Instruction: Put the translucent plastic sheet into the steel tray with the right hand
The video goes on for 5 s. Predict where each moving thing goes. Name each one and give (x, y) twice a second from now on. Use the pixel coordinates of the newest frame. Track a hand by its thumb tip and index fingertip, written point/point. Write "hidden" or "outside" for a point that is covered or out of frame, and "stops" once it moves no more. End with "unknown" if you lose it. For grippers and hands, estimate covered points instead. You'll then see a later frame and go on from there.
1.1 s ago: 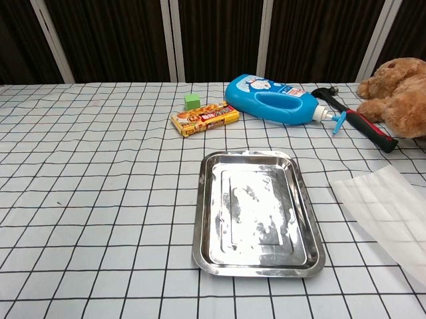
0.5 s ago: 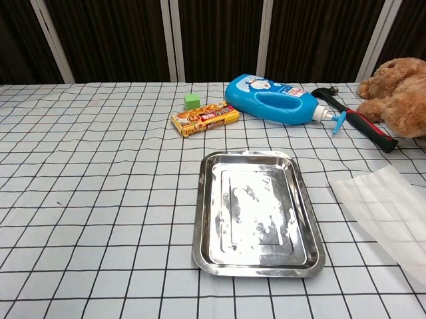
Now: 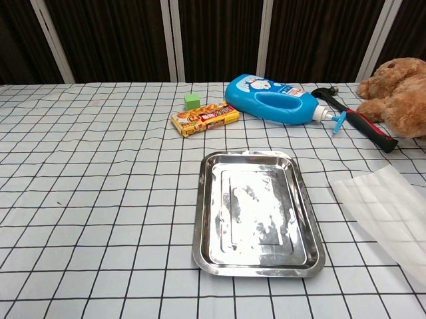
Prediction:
translucent white plastic sheet: (406, 223) (406, 223) (406, 223) (404, 223) (400, 224) (392, 223) (381, 218) (371, 200) (339, 179) (288, 174) (278, 199)
five-fingered robot hand: outside outside outside outside outside (425, 263)/(414, 214) (425, 252)/(422, 238) (416, 222)/(421, 214) (381, 184)/(392, 176) (330, 180)/(340, 172) (328, 223)/(337, 216)

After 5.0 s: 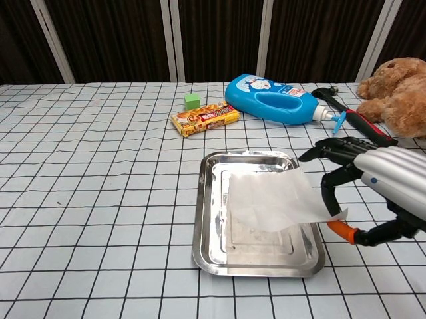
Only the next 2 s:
translucent white plastic sheet: (278, 199) (263, 207) (259, 202) (258, 203) (258, 210)
five-fingered robot hand: (328, 223)/(337, 216) (309, 230)/(315, 221) (302, 225)/(309, 217) (296, 219)/(288, 197) (292, 213)/(264, 171)

